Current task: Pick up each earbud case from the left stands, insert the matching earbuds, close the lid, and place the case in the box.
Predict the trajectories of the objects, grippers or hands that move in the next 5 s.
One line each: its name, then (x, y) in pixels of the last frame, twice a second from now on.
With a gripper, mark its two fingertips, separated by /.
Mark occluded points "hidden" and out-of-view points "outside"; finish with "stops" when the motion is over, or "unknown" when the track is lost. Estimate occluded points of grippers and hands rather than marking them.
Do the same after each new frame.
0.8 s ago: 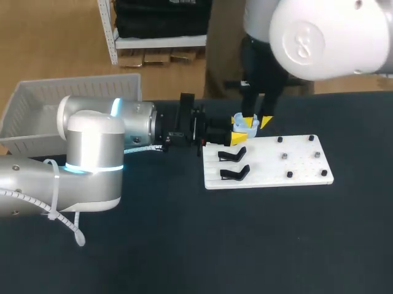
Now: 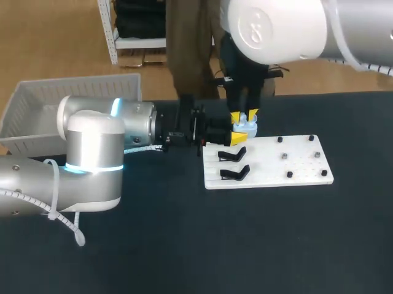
robot's right gripper: (240, 122)/(248, 121) (239, 124)/(246, 123) (240, 121)/(247, 120) (240, 121)/(247, 120) (239, 123)/(246, 121) (238, 124)/(245, 122) (238, 124)/(245, 122) (238, 126)/(245, 125) (235, 128)/(246, 125) (230, 111)/(262, 109) (253, 99)/(291, 106)

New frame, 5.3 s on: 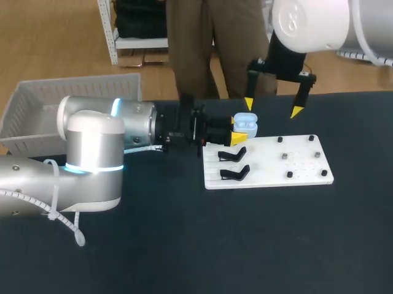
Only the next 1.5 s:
light blue earbud case: (246, 126) (246, 126) (246, 128) (220, 119)
robot's left gripper: (246, 128)/(246, 135) (246, 128)/(246, 135) (246, 128)/(246, 135) (225, 119)/(225, 126)
robot's right gripper: (254, 110)/(291, 117) (252, 119)/(291, 125) (256, 105)/(295, 114) (283, 105)/(323, 119)

